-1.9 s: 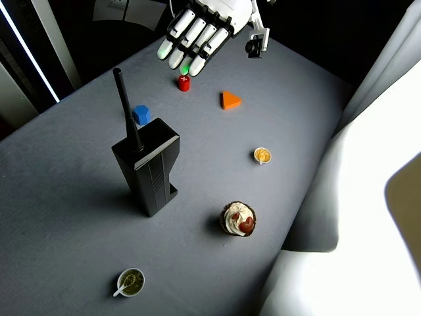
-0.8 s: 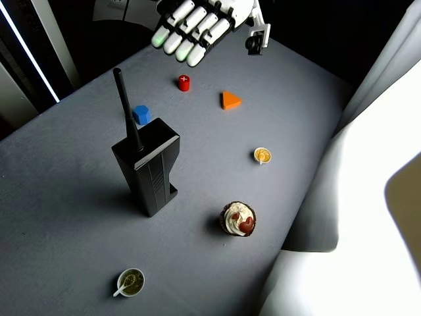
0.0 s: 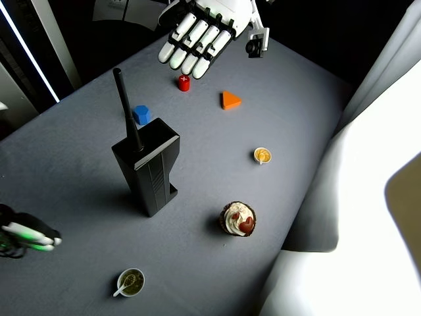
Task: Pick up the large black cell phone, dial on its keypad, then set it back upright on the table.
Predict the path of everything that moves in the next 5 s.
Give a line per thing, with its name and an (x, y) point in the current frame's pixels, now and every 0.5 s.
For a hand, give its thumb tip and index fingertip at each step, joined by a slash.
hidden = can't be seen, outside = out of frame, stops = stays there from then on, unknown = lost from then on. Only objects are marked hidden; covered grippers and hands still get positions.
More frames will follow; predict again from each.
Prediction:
left robot hand: (5, 109)/(59, 236) (41, 126)/(83, 240) (65, 137)/(106, 236) (89, 135)/(137, 219) (100, 137)/(157, 211) (107, 140)/(171, 212) (117, 142)/(183, 217) (124, 142)/(189, 218) (127, 138)/(193, 203) (128, 135)/(174, 155) (130, 134)/(175, 155)
right robot hand: (164, 29)/(162, 61) (164, 28)/(162, 59) (164, 28)/(162, 59) (165, 27)/(162, 57) (166, 27)/(162, 57) (166, 27)/(162, 56) (166, 27)/(162, 56) (166, 27)/(162, 55) (166, 26)/(162, 55) (166, 26)/(162, 53) (166, 24)/(160, 49)

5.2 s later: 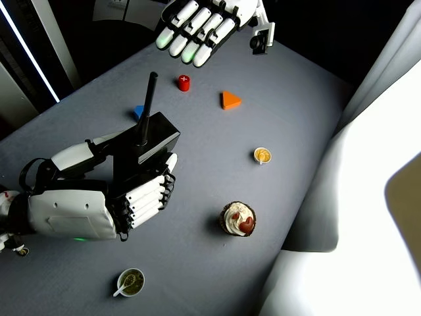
large black cell phone: (143, 158) (139, 151) (134, 144) (136, 126) (140, 122) (143, 127) stops
left robot hand: (131, 133)/(176, 155) (121, 127)/(172, 146) (111, 121)/(169, 138) (110, 107)/(174, 120) (114, 106)/(180, 117) (117, 111)/(181, 121) (117, 114)/(182, 126) (118, 115)/(182, 128) (121, 109)/(182, 122) stops
right robot hand: (166, 23)/(159, 47) (178, 45)/(163, 63) (191, 66)/(167, 78) (201, 84)/(175, 101) (204, 98)/(182, 126) (201, 110)/(181, 135) (191, 115)/(170, 133) (192, 109)/(168, 129) (203, 93)/(181, 118) (198, 100)/(174, 122) (185, 108)/(157, 123)

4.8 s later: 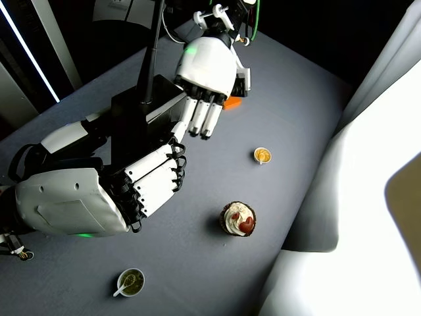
large black cell phone: (144, 130) (144, 130) (147, 138) (152, 150) (152, 153) (153, 160) (154, 172) (152, 167) (151, 162) (149, 165) (147, 170)
left robot hand: (122, 110)/(183, 122) (121, 110)/(183, 123) (124, 117)/(186, 132) (126, 130)/(191, 147) (123, 135)/(189, 151) (122, 142)/(187, 158) (126, 153)/(185, 171) (126, 150)/(183, 165) (126, 147)/(181, 159) (124, 150)/(178, 162) (122, 156)/(176, 168)
right robot hand: (187, 112)/(160, 129) (183, 102)/(152, 114) (178, 90)/(146, 100) (169, 71)/(147, 95) (156, 46)/(154, 99) (145, 30)/(153, 103) (134, 29)/(142, 105) (138, 35)/(147, 108) (142, 40)/(152, 111) (146, 44)/(155, 113) (150, 47)/(159, 114)

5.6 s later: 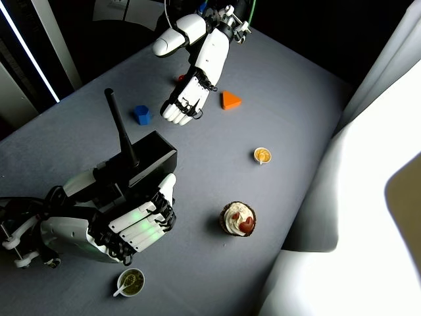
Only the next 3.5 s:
left robot hand: (118, 162)/(173, 174) (123, 159)/(178, 172) (125, 158)/(180, 171) (125, 156)/(179, 171) (107, 148)/(178, 187) (84, 138)/(176, 207) (53, 135)/(155, 226) (0, 155)/(76, 239)

